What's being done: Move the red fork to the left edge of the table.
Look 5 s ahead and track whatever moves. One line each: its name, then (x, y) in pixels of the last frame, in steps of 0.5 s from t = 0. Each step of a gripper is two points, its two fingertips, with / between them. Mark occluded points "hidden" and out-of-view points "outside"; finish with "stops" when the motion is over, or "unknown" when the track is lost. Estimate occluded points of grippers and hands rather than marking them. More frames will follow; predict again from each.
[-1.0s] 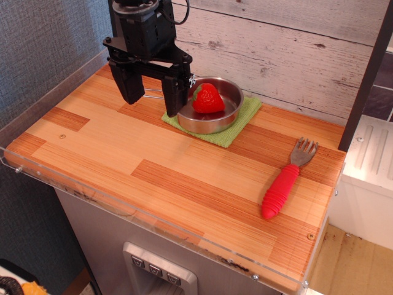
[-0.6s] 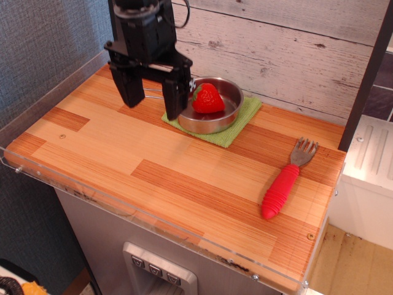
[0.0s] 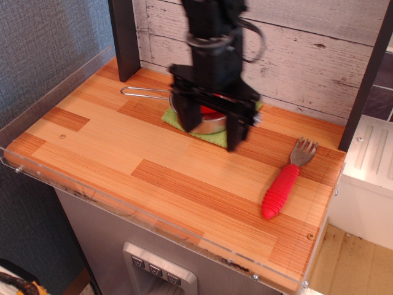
fork with red handle: (288, 178) (291, 179) (305, 184) (305, 178) (271, 154) (172, 101) (90, 82) (77, 92) (80, 103) (86, 115) (87, 116)
black robot gripper: (189, 130)/(232, 150) (236, 177)/(283, 199) (267, 200)/(313, 220) (271, 192)/(300, 205) (239, 170)/(266, 178) (139, 118)/(164, 125) (63, 99)/(85, 104) (51, 106)/(73, 111) (55, 116)/(76, 122) (51, 120)/(82, 126) (58, 89)/(100, 100)

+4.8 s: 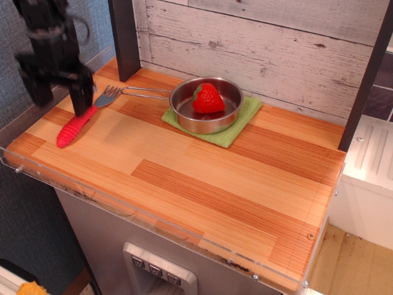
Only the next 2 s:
black robot gripper: (42, 105)/(81, 115) (86, 78)/(129, 89) (148, 100)/(183, 113) (148, 101)/(181, 117) (148, 101)/(181, 117)

